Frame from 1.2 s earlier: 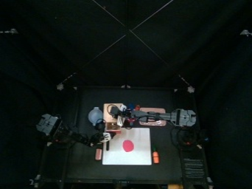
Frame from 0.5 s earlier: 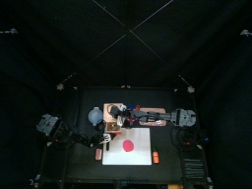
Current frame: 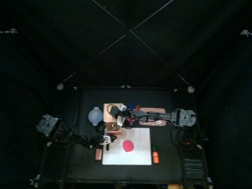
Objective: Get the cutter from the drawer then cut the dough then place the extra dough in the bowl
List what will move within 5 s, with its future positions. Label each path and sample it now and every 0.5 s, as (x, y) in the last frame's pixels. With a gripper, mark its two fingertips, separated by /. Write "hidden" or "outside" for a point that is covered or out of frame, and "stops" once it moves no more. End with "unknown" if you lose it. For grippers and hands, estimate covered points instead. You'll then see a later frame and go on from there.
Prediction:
left gripper: (116, 137)/(117, 138) (110, 136)/(111, 138) (106, 131)/(106, 136) (105, 122)/(105, 129) (100, 117)/(100, 125) (99, 119)/(100, 126) (99, 120)/(100, 128) stops
right gripper: (119, 112)/(118, 118) (119, 112)/(118, 118) (120, 112)/(118, 118) (120, 116)/(119, 122) (119, 122)/(118, 129) (116, 123)/(116, 129) (115, 123)/(114, 129) (114, 124)/(114, 129) (114, 125)/(114, 129) (114, 126)/(113, 129) (114, 127)/(113, 130)

